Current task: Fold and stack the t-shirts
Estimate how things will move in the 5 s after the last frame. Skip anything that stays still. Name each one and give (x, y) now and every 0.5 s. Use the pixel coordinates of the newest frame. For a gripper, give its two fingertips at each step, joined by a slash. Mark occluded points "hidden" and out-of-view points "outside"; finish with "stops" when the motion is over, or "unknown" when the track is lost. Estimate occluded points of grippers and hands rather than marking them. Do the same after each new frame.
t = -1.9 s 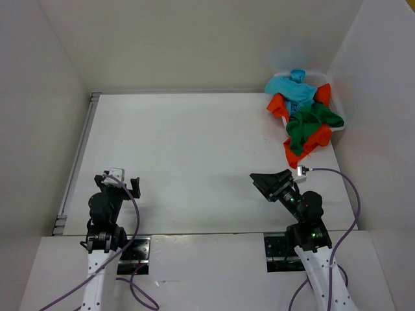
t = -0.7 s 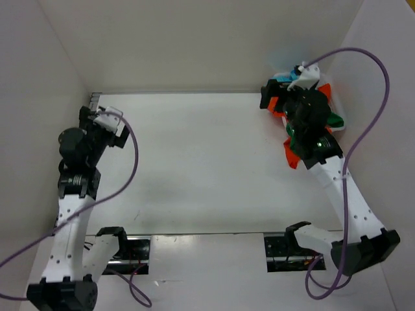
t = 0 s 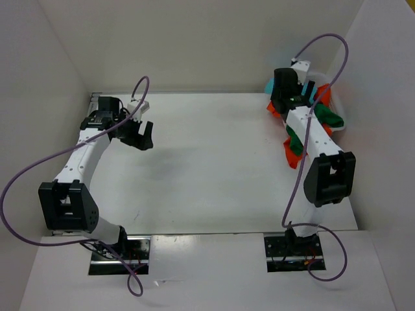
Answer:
green t-shirt: (310, 124) (310, 124) (310, 124) (309, 123) (308, 114) (278, 129) (236, 154) (195, 178) (192, 180) (192, 180) (183, 178)
robot's left gripper: (136, 138)/(152, 145) (138, 143)/(154, 150) (139, 143)/(155, 150) (139, 142)/(155, 150) (139, 140)/(155, 148) (118, 122)/(137, 127) (97, 118)/(120, 123) (113, 134)/(133, 141) (165, 149)/(179, 159) (170, 163)/(173, 165) (146, 163)/(146, 163)
robot's right gripper: (284, 94)/(304, 99) (304, 120)/(322, 129) (318, 126)/(318, 126) (309, 108)/(309, 108) (333, 55)/(333, 55) outside (153, 98)/(175, 87) (211, 149)/(221, 147) (216, 195)/(228, 194) (216, 209)/(227, 208) (221, 209)/(221, 209)

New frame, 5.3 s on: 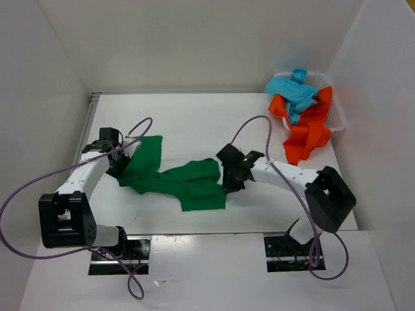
green t-shirt: (174, 176) (175, 175) (175, 175) (174, 175) (186, 128) (196, 96) (193, 107) (186, 107) (179, 107) (186, 96) (187, 123)
robot's left gripper: (117, 176)/(117, 176) (106, 133)/(123, 144) (152, 132)/(165, 141) (158, 136)/(158, 136) (138, 98)/(138, 98) (104, 50)/(104, 50) (128, 172)/(128, 172) (118, 176)/(118, 176) (108, 91)/(108, 91) (111, 77)/(111, 77) (126, 165)/(126, 165)
robot's right gripper: (227, 192)/(227, 192) (237, 183)/(237, 183) (233, 174)/(233, 174) (233, 169)/(233, 169) (237, 81)/(237, 81) (282, 73)/(282, 73) (239, 185)/(239, 185) (238, 185)/(238, 185) (255, 86)/(255, 86) (274, 77)/(274, 77) (249, 175)/(249, 175)

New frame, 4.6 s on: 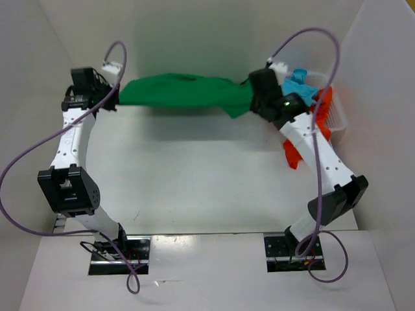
green t-shirt: (188, 93) (186, 133) (186, 142) (187, 139) (187, 138) (187, 138) (185, 142) (182, 165) (182, 172) (183, 178) (183, 178)
robot's left gripper: (118, 101)/(118, 101) (123, 169)/(123, 169) (117, 160)/(117, 160) (120, 149)/(120, 149) (101, 147)/(119, 149) (108, 163)/(124, 162) (119, 166)/(119, 166) (106, 193)/(106, 193) (86, 179)/(102, 185) (194, 155)/(195, 177) (219, 178)/(215, 197)
robot's right gripper: (261, 106)/(261, 106) (245, 176)/(245, 176) (242, 149)/(242, 149) (240, 131)/(240, 131) (242, 130)/(261, 132) (248, 160)/(264, 165) (254, 169)/(254, 169) (256, 184)/(256, 184) (250, 182)/(273, 189) (249, 176)/(267, 187) (251, 176)/(267, 189)

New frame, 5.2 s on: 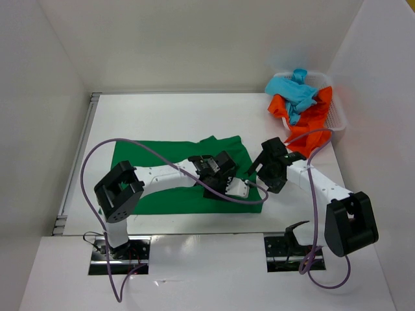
green t-shirt: (183, 178) (183, 178) (183, 178) (183, 178) (183, 178) (183, 178) (183, 178) (183, 178) (183, 178) (183, 182) (182, 187)
robot's left gripper: (219, 181)/(215, 197) (219, 190)/(217, 199) (218, 193)/(218, 193) (210, 184)/(210, 184) (200, 175)/(201, 177) (178, 146)/(188, 156) (111, 141)/(127, 143) (109, 147)/(125, 146) (113, 143)/(125, 143) (125, 145)/(125, 145) (119, 165)/(119, 165)
robot's right gripper: (251, 176)/(267, 189) (250, 177)/(267, 190) (250, 178)/(267, 191) (250, 179)/(267, 191) (250, 179)/(267, 191) (236, 159)/(254, 170) (235, 140)/(251, 149) (231, 132)/(245, 140) (232, 137)/(232, 137) (233, 136)/(233, 136) (241, 163)/(241, 163)

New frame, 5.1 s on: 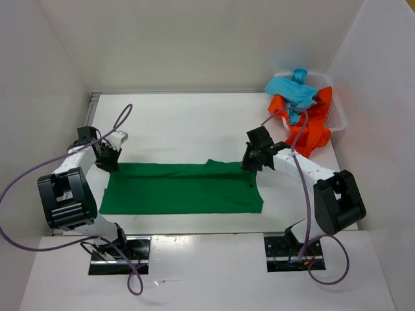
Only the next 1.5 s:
robot's left gripper: (117, 168)/(117, 168) (113, 169)/(113, 169) (114, 174)/(114, 174) (110, 177)/(115, 181)
robot's right gripper: (242, 168)/(242, 168) (240, 174)/(240, 174) (239, 187)/(239, 187) (235, 187)/(249, 191)

